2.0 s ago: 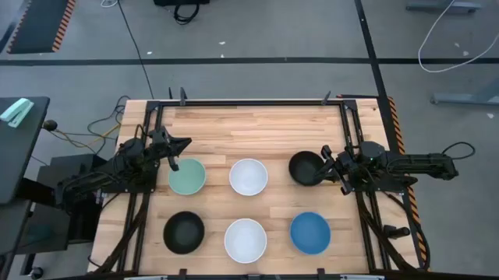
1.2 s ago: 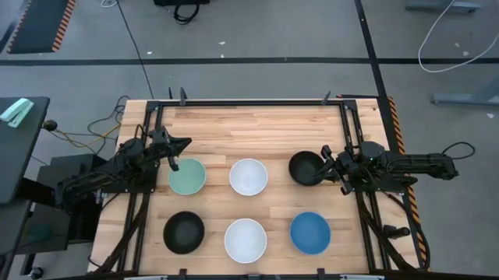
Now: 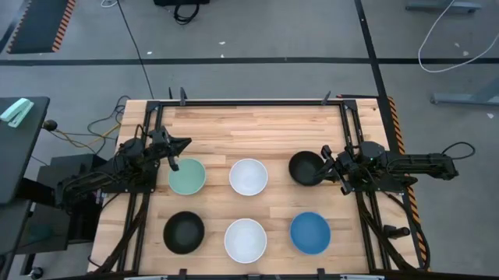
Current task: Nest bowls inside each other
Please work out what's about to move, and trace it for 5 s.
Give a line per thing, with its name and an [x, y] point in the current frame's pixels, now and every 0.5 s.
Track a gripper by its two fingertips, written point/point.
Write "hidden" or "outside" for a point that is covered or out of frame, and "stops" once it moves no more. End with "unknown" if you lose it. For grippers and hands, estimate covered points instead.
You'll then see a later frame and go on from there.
robot's right gripper: [313, 178]/[312, 177] [313, 178]/[313, 176] [314, 161]/[313, 160] [314, 150]/[315, 149] [310, 157]/[311, 156] [317, 161]/[320, 158] [319, 158]/[324, 154] [315, 157]/[320, 153] [315, 160]/[319, 156] [313, 160]/[316, 158] [312, 158]/[313, 158]

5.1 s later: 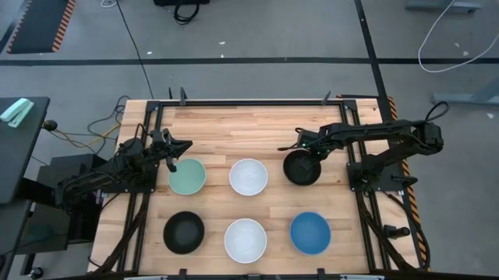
black bowl: [302, 167] [296, 162] [277, 154] [274, 159] [269, 164] [257, 171] [251, 178] [252, 175] [256, 177] [255, 179] [253, 181]
robot's right gripper: [313, 158]/[313, 158] [305, 152]/[305, 152] [284, 141]/[284, 141] [283, 144]/[283, 144] [277, 150]/[277, 150] [263, 157]/[263, 157] [253, 163]/[253, 163] [258, 161]/[258, 161] [262, 164]/[262, 164] [261, 166]/[261, 165] [258, 169]/[259, 166]

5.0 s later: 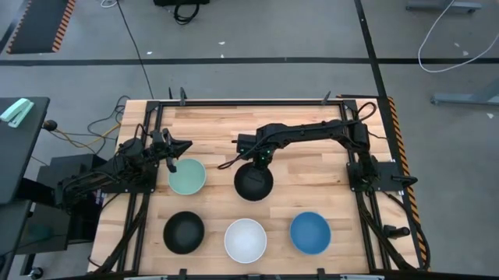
robot's right gripper: [258, 169]/[259, 166] [259, 168]/[261, 163] [259, 163]/[260, 160] [260, 171]/[261, 171] [267, 169]/[267, 169] [262, 167]/[262, 167] [249, 160]/[249, 160] [246, 164]/[246, 164] [246, 168]/[246, 168] [265, 184]/[265, 183] [284, 204]/[284, 203]

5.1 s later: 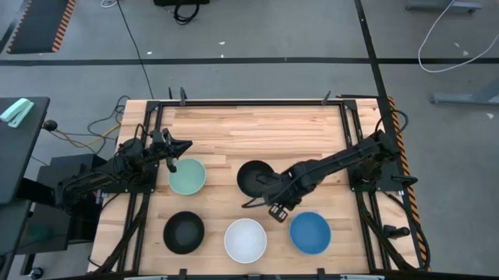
blue bowl: [310, 233] [310, 233] [310, 233] [310, 233] [310, 233] [311, 233] [313, 234] [307, 237] [305, 239] [302, 241] [300, 243]
robot's right gripper: [288, 206]/[288, 205] [300, 215]/[304, 211] [312, 220]/[316, 217] [324, 233]/[328, 229] [325, 241]/[329, 238] [325, 228]/[329, 225] [322, 224]/[327, 221] [322, 223]/[327, 220] [320, 225]/[324, 223] [318, 228]/[322, 225] [315, 226]/[319, 223]

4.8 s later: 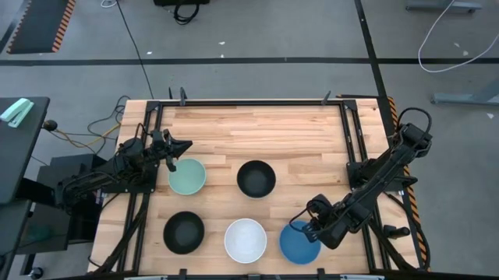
blue bowl: [300, 243] [300, 243] [299, 243] [300, 242] [301, 239] [294, 232] [290, 222] [276, 203] [257, 172] [254, 169] [254, 173]
robot's right gripper: [312, 227]/[316, 224] [315, 228]/[318, 225] [314, 233]/[317, 230] [313, 232]/[317, 230] [310, 226]/[311, 225] [304, 219]/[305, 219] [299, 208]/[299, 208] [285, 188]/[285, 188] [266, 157]/[266, 157] [262, 157]/[262, 157] [263, 163]/[263, 163]

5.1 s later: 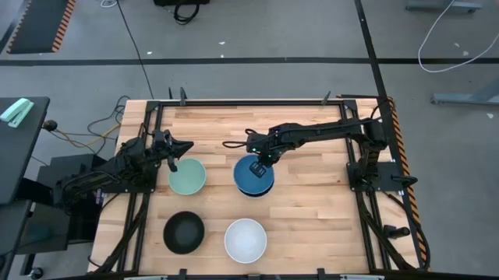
robot's left gripper: [193, 144]/[194, 145] [194, 144]/[194, 145] [194, 144]/[194, 145] [194, 144]/[194, 145] [193, 143]/[193, 144] [191, 143]/[191, 144] [181, 142]/[181, 143] [173, 158]/[174, 159] [178, 165]/[179, 167] [177, 159]/[180, 164] [180, 159]/[183, 164]
robot's right gripper: [264, 164]/[264, 163] [265, 166]/[265, 166] [260, 166]/[262, 164] [260, 166]/[264, 162] [262, 166]/[264, 163] [264, 176]/[266, 172] [264, 176]/[266, 173] [264, 179]/[266, 176] [265, 184]/[267, 180] stops

